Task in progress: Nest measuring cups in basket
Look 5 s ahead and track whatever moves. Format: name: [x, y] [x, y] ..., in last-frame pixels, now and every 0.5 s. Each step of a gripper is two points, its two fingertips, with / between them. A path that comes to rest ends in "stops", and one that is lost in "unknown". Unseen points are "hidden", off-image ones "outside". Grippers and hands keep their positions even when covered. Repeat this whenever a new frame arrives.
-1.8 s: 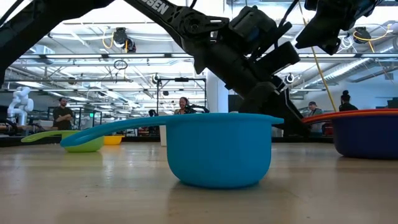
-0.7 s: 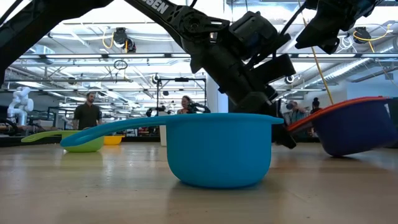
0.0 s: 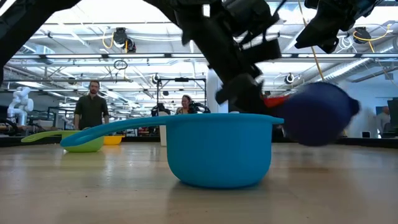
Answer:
purple measuring cup: [316, 114] [269, 119] [223, 124] [201, 129] [197, 133] [193, 136] stops
orange measuring cup: [314, 112] [268, 116] [221, 120] [200, 123] [197, 127] [193, 129] stops
red measuring cup: [312, 110] [265, 113] [219, 116] [199, 119] [196, 122] [193, 124] stops
teal measuring cup: [206, 147] [206, 147] [206, 147] [206, 147] [206, 147] [206, 147] [206, 147] [205, 146] [208, 146] [199, 127] [172, 77]
robot's left gripper: [271, 121]/[271, 121] [228, 115]/[228, 116] [182, 121]/[181, 123] [164, 124]/[160, 136] [153, 119]/[145, 136] [150, 78]/[134, 66] [144, 118]/[123, 101] [159, 118]/[141, 107] [144, 150]/[121, 152] [124, 158]/[105, 164] [120, 81]/[96, 78]
robot's right gripper: [299, 39]/[298, 43] [299, 39]/[298, 43] [300, 60]/[299, 64] [294, 55]/[294, 59] [294, 55]/[293, 59] stops

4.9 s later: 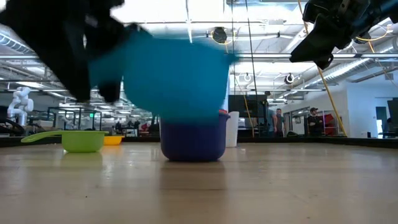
teal measuring cup: [169, 77] [182, 75] [191, 78] [187, 98] [187, 110] [188, 116] stops
robot's left gripper: [113, 106]/[89, 104] [161, 73]/[145, 76] [176, 84]/[162, 87] [181, 102]/[167, 108] [188, 102]/[170, 109] [180, 93]/[165, 100] [148, 97]/[138, 95] [121, 100]/[109, 96] [128, 113]/[128, 113] [104, 125]/[103, 125] [67, 99]/[66, 98]
robot's right gripper: [294, 53]/[293, 57] [292, 50]/[291, 54] [292, 50]/[292, 54] [292, 50]/[291, 54] [292, 50]/[291, 54] [291, 52]/[290, 56] [271, 67]/[270, 71] [260, 100]/[260, 100] [238, 120]/[238, 120] [224, 132]/[224, 132] [214, 124]/[214, 124]

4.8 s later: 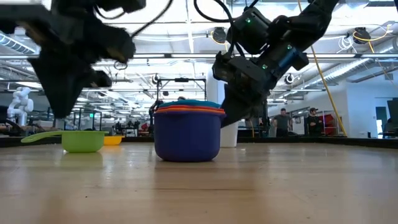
robot's left gripper: [62, 121]/[62, 120] [80, 72]/[80, 71] [88, 69]/[87, 68] [89, 69]/[88, 68] [95, 70]/[94, 68] [85, 75]/[83, 74] [71, 82]/[70, 81] [69, 104]/[59, 105] [71, 128]/[52, 131] [66, 138]/[43, 142] [64, 149]/[50, 152]
robot's right gripper: [218, 128]/[218, 128] [223, 117]/[223, 117] [239, 95]/[239, 95] [254, 136]/[254, 136] [221, 141]/[221, 141] [193, 132]/[193, 132] [202, 125]/[202, 125] [236, 53]/[236, 53] [274, 68]/[274, 68] stops

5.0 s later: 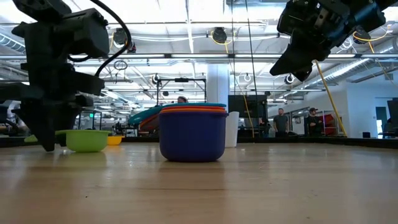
green measuring cup: [80, 139] [116, 103] [151, 67] [178, 55] [188, 80] [188, 92] [188, 98] [187, 112] stops
robot's left gripper: [64, 149]/[50, 152] [98, 111]/[88, 111] [160, 49]/[150, 44] [163, 80]/[150, 79] [170, 96]/[156, 97] [169, 97]/[157, 98] [172, 97]/[158, 99] [136, 67]/[114, 63] outside outside outside
robot's right gripper: [274, 71]/[274, 71] [274, 71]/[274, 71] [267, 68]/[267, 68] [258, 54]/[258, 54] [258, 55]/[258, 55] [258, 55]/[258, 55] [258, 55]/[258, 55] [258, 55]/[258, 55] [259, 54]/[259, 54] [269, 45]/[269, 45] [270, 44]/[270, 44]

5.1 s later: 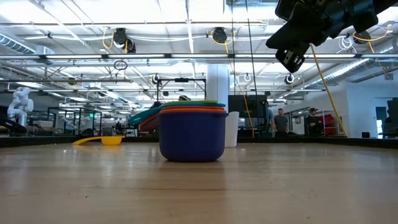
purple measuring cup: [190, 136] [190, 136] [190, 136] [190, 136] [190, 136] [199, 136] [215, 136] stops
orange measuring cup: [190, 129] [190, 129] [190, 129] [190, 129] [190, 129] [199, 129] [215, 129] stops
red measuring cup: [189, 124] [189, 124] [189, 124] [189, 124] [189, 124] [198, 124] [214, 124] stops
teal measuring cup: [186, 118] [186, 118] [186, 118] [186, 118] [186, 118] [195, 118] [211, 117] stops
green measuring cup: [187, 112] [187, 112] [187, 112] [187, 112] [187, 112] [197, 112] [212, 111] stops
blue measuring cup: hidden [0, 142] [1, 144] [67, 113] [150, 75] [192, 70] [207, 88] [208, 94] [209, 100] [210, 106] [210, 106]
robot's left gripper: outside outside outside outside [161, 75]/[147, 77] [174, 111]/[157, 115] [180, 104]/[164, 110] [185, 82]/[173, 86] [139, 62]/[130, 64] [105, 109]/[95, 111] [111, 113]/[102, 117]
robot's right gripper: [270, 44]/[270, 44] [269, 46]/[269, 46] [269, 46]/[269, 46] [269, 46]/[269, 46] [268, 33]/[268, 33] [268, 34]/[268, 34] [268, 34]/[268, 34] [268, 34]/[268, 34] [267, 34]/[267, 34] [267, 34]/[267, 34] [270, 57]/[270, 57]

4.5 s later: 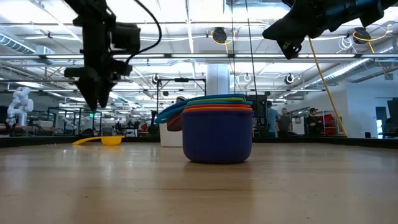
yellow measuring cup: [104, 140] [104, 140] [104, 140] [104, 140] [107, 135] [121, 109] [141, 87] [169, 70] [197, 53] [219, 47] [224, 61]
robot's left gripper: [105, 109]/[95, 111] [111, 113]/[102, 117] [109, 130]/[99, 134] [103, 143]/[93, 146] [98, 147]/[93, 148] [112, 120]/[107, 121] [141, 89]/[135, 89] [174, 52]/[165, 48] [194, 63]/[181, 61] [219, 68]/[203, 67] [218, 94]/[199, 96]
robot's right gripper: [267, 34]/[267, 34] [270, 57]/[270, 57] [270, 47]/[270, 47] [269, 46]/[269, 46] [269, 46]/[269, 46] [269, 47]/[269, 47] [269, 48]/[269, 48] [268, 50]/[268, 50] stops

